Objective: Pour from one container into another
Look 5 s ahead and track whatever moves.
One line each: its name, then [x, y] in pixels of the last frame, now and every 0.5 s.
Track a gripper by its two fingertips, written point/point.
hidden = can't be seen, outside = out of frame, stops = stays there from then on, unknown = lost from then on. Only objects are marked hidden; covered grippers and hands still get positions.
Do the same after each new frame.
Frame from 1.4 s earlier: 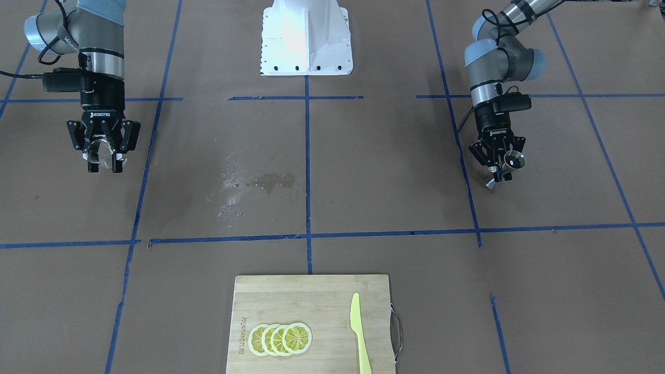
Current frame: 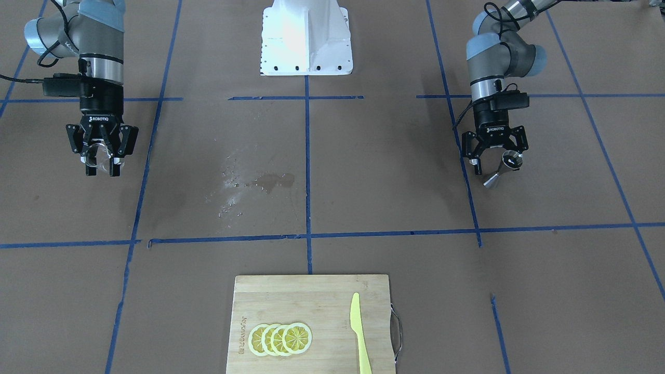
small clear glass cup: [101, 157] [104, 156] [108, 156] [113, 155] [118, 155] [121, 158] stops
robot's left gripper: [514, 170]/[480, 174] [516, 160]/[481, 161] [517, 144]/[481, 143] [510, 129]/[474, 125] [508, 126]/[472, 121] [508, 126]/[472, 121] [508, 126]/[472, 121] [508, 125]/[472, 120] [507, 124]/[471, 119] [504, 122]/[468, 115] [506, 119]/[469, 110]
robot's right gripper: [115, 175]/[94, 174] [110, 178]/[90, 177] [110, 177]/[91, 176] [124, 171]/[106, 170] [128, 169]/[110, 168] [126, 171]/[107, 170] [133, 167]/[98, 166] [142, 160]/[108, 160] [136, 151]/[101, 152] [126, 135]/[88, 136] [109, 123]/[66, 121]

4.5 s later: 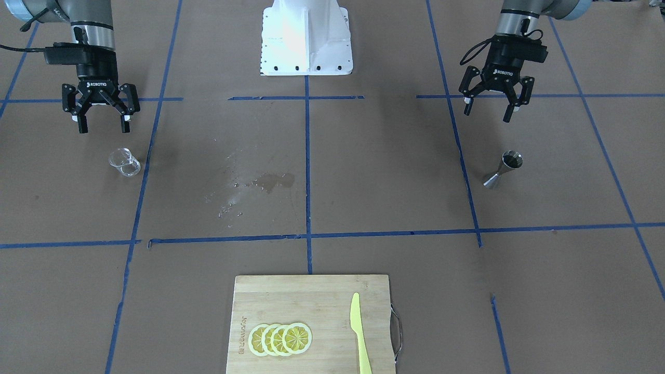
robot's left gripper: [504, 122]/[468, 115] [506, 119]/[469, 110] [533, 118]/[494, 107] [601, 116]/[555, 103] outside/[617, 111] outside outside stops
robot's right gripper: [126, 135]/[88, 136] [109, 123]/[66, 121] [53, 115]/[2, 114] outside outside outside outside outside outside outside outside

